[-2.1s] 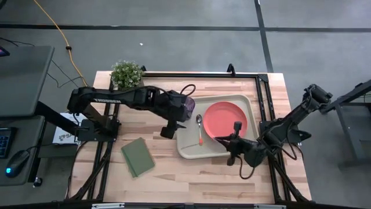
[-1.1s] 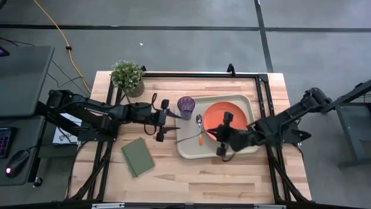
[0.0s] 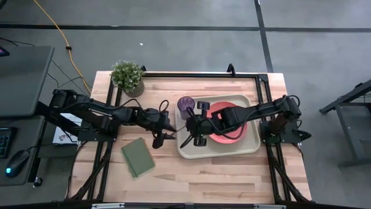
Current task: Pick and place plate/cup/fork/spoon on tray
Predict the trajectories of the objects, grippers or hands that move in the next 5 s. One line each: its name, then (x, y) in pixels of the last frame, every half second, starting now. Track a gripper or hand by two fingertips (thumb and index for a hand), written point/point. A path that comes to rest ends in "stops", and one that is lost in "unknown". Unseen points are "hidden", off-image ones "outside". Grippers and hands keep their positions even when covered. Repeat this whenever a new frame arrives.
fork with blue handle: (180, 129) (180, 130) (176, 134) (184, 132) (188, 130) (192, 132) (195, 128) (196, 131) (193, 132) (190, 133) (189, 134)
robot's left gripper: (176, 132)/(175, 138) (175, 135)/(175, 135) (172, 134)/(172, 134) (181, 134)/(181, 134) (189, 137)/(189, 137) (192, 139)/(192, 139) (191, 134)/(191, 136) (174, 123)/(173, 130) (165, 119)/(164, 126) stops
robot's right gripper: (191, 122)/(191, 122) (192, 124)/(192, 124) (213, 121)/(214, 113) (212, 131)/(215, 122) (196, 130)/(198, 120) (192, 128)/(193, 120) (196, 121)/(196, 121) (198, 124)/(198, 124) (185, 124)/(185, 124) (187, 121)/(187, 121) (189, 122)/(189, 122)

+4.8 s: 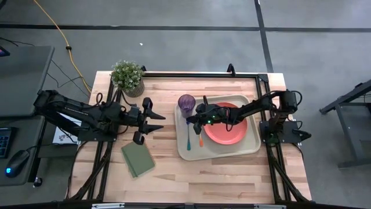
fork with blue handle: (188, 134) (190, 136) (192, 138) stops
robot's left gripper: (165, 119)/(164, 126) (165, 119)/(164, 126) (165, 119)/(164, 126) (165, 119)/(164, 126) (165, 119)/(164, 126) (166, 120)/(164, 127) (166, 122)/(164, 129) (158, 116)/(158, 120) (152, 115)/(152, 115) (152, 116)/(152, 116) (142, 111)/(142, 111)
robot's right gripper: (188, 121)/(188, 121) (190, 123)/(190, 123) (191, 128)/(192, 127) (191, 127)/(193, 125) (192, 127)/(194, 124) (198, 128)/(199, 125) (217, 129)/(217, 127) (227, 115)/(227, 115) stops

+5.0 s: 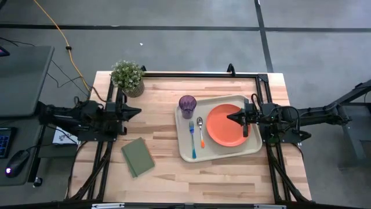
robot's left gripper: (142, 111)/(142, 111) (143, 116)/(143, 116) (146, 120)/(146, 120) stops
robot's right gripper: (227, 117)/(227, 117) (227, 117)/(227, 117) (229, 118)/(229, 118) (234, 118)/(234, 118) (233, 120)/(233, 120) stops

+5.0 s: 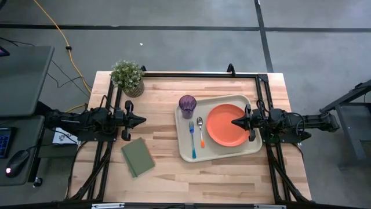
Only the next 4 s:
human hand: outside outside (0, 176)/(4, 168) (1, 174)/(6, 166) (2, 170)/(10, 161) (3, 166)/(14, 156) stops

